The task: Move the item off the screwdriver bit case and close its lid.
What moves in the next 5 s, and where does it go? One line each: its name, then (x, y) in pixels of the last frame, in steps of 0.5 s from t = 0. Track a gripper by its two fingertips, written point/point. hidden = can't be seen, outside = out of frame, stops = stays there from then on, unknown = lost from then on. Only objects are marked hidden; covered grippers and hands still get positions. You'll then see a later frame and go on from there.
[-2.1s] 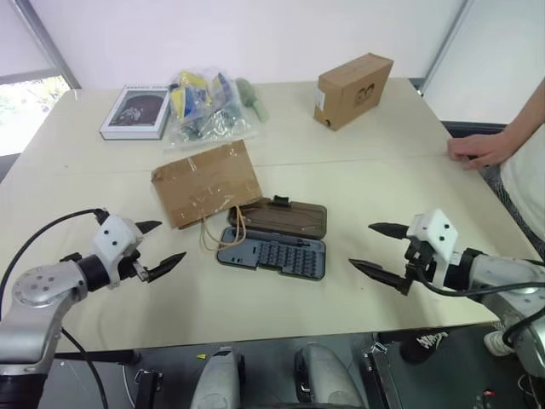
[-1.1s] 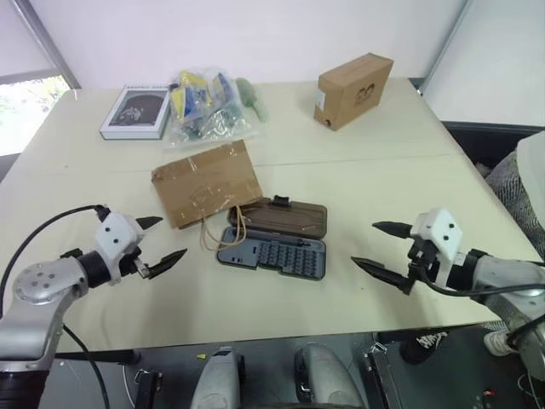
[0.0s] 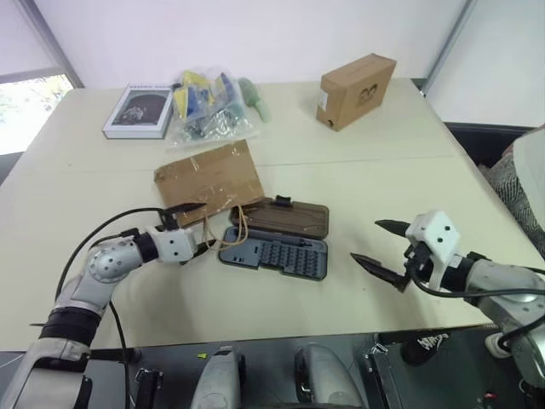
brown paper bag: (207, 185) (195, 174) (167, 158) (117, 169) (77, 177) stops
left gripper: (206, 204)/(216, 240) (185, 199)/(189, 213) (132, 173)/(136, 176) (82, 156)/(87, 159) (35, 143)/(47, 143) (9, 132)/(55, 120) (46, 115)/(103, 118) (171, 200)/(203, 221) (179, 196)/(209, 220) (184, 198)/(214, 222) (185, 204)/(214, 229)
right gripper: (375, 222)/(350, 253) (372, 220)/(347, 252) (365, 218)/(342, 251) (358, 219)/(336, 251) (352, 219)/(331, 252) (351, 219)/(330, 253) (348, 212)/(328, 247) (354, 192)/(329, 222) (342, 187)/(321, 214) (324, 187)/(311, 214) (317, 193)/(309, 209)

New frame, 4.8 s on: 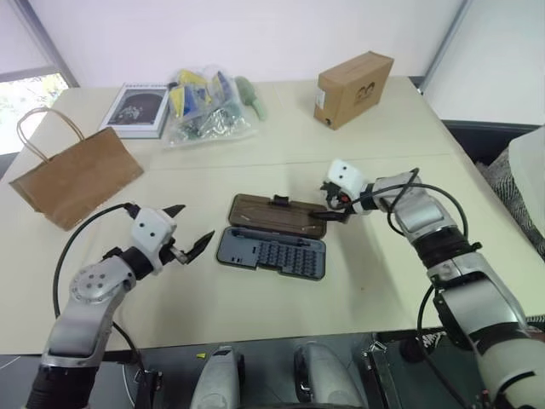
screwdriver bit case with tinted lid: (274, 237) (267, 222) (262, 245) (261, 249) (261, 251) (262, 247) (265, 243) stops
left gripper: (186, 205)/(215, 230) (185, 201)/(212, 228) (179, 190)/(209, 216) (181, 191)/(211, 217) (183, 191)/(212, 218) (185, 192)/(213, 221) (188, 193)/(215, 222) (189, 193)/(216, 222) (208, 206)/(222, 222) (228, 221)/(230, 225) (230, 256)/(231, 260)
right gripper: (320, 188)/(308, 214) (313, 199)/(311, 203) (302, 208)/(300, 211) (290, 204)/(288, 208) (283, 202)/(280, 206) (289, 202)/(287, 206) (295, 201)/(293, 205) (293, 185)/(301, 216) (309, 171)/(302, 204) (321, 160)/(302, 193) (319, 162)/(301, 194)

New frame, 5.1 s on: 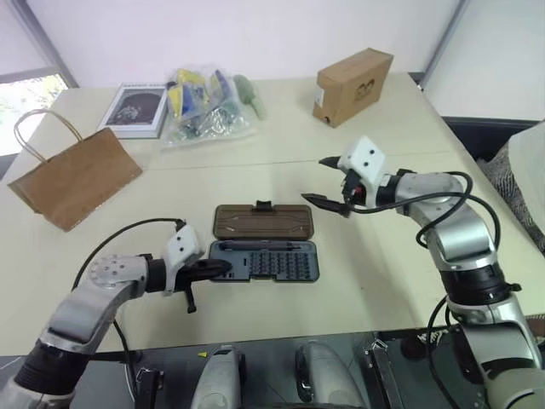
brown paper bag: (77, 177) (77, 177) (77, 177) (77, 177) (77, 177) (75, 178) (66, 182) stops
screwdriver bit case with tinted lid: (265, 243) (265, 243) (265, 243) (265, 243) (263, 243) (257, 242) (254, 239) (253, 234) (251, 230) stops
left gripper: (230, 263)/(231, 268) (234, 257)/(234, 262) (231, 255)/(232, 259) (229, 254)/(231, 259) (231, 253)/(233, 257) (232, 253)/(234, 256) (233, 250)/(234, 254) (233, 249)/(235, 253) (234, 247)/(235, 251) (237, 246)/(238, 250) (238, 226)/(239, 231)
right gripper: (318, 162)/(301, 194) (313, 175)/(299, 206) (304, 188)/(293, 215) (298, 193)/(288, 214) (295, 203)/(293, 208) (296, 206)/(294, 210) (291, 202)/(289, 206) (288, 196)/(287, 200) (285, 190)/(285, 194) (283, 187)/(283, 190) (280, 189)/(280, 193)

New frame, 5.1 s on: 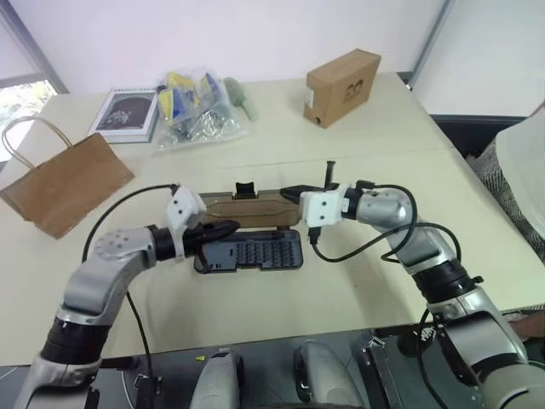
screwdriver bit case with tinted lid: (247, 231) (247, 231) (247, 231) (247, 231) (247, 231) (247, 233) (248, 235) (251, 243) (252, 249) stops
left gripper: (238, 222)/(239, 227) (218, 138)/(221, 141) (187, 175)/(190, 179) (194, 196)/(195, 200) (207, 200)/(208, 204) (210, 201)/(211, 204) (212, 203)/(213, 206) (212, 211)/(213, 214) (205, 206)/(206, 209) (206, 183)/(207, 187) (233, 182)/(233, 185)
right gripper: (279, 190)/(279, 193) (279, 190)/(279, 193) (279, 190)/(279, 193) (278, 188)/(278, 192) (279, 187)/(279, 194) (283, 180)/(283, 208) (295, 172)/(292, 215) (327, 169)/(318, 212) (330, 177)/(317, 217) (325, 190)/(310, 224) (286, 216)/(282, 225)

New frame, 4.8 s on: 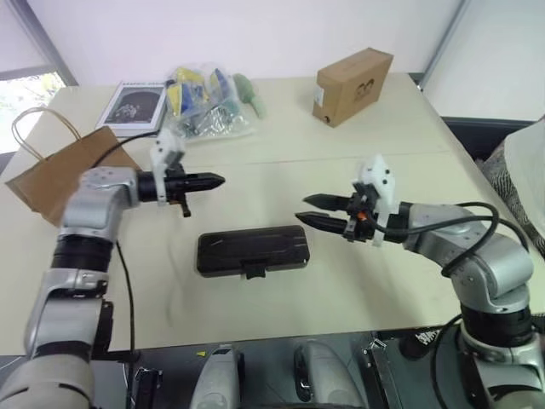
left gripper: (224, 178)/(225, 181) (243, 189)/(243, 192) (250, 202)/(250, 206) (255, 213)/(255, 216) (259, 218)/(258, 221) (261, 222)/(260, 225) (259, 226)/(257, 230) (255, 230)/(254, 233) (253, 230)/(251, 233) (255, 230)/(254, 233) (238, 205)/(238, 208)
right gripper: (302, 199)/(295, 214) (266, 236)/(266, 241) (249, 259)/(249, 264) (244, 269)/(244, 274) (244, 268)/(244, 273) (244, 268)/(244, 273) (246, 271)/(246, 275) (245, 273)/(245, 277) (245, 273)/(246, 277) (249, 272)/(250, 276) (277, 277)/(277, 282)

